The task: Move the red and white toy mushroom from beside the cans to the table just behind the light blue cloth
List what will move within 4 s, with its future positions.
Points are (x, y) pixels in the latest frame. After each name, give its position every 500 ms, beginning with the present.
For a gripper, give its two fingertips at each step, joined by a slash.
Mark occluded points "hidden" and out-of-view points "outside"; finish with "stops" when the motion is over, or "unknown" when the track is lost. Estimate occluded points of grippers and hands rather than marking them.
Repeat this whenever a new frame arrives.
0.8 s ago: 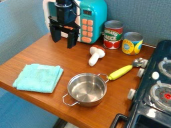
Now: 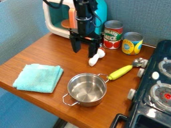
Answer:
red and white toy mushroom: (97, 55) (97, 55) (97, 55) (95, 56) (83, 50) (57, 40) (42, 46) (43, 49) (44, 49)
black robot gripper: (76, 52)/(91, 57) (82, 54)/(96, 60) (86, 59)/(98, 64) (88, 64)/(95, 67) (77, 59)/(83, 61) (51, 48)/(58, 50) (37, 55)/(43, 56) (36, 55)/(47, 56) (49, 51)/(64, 55)

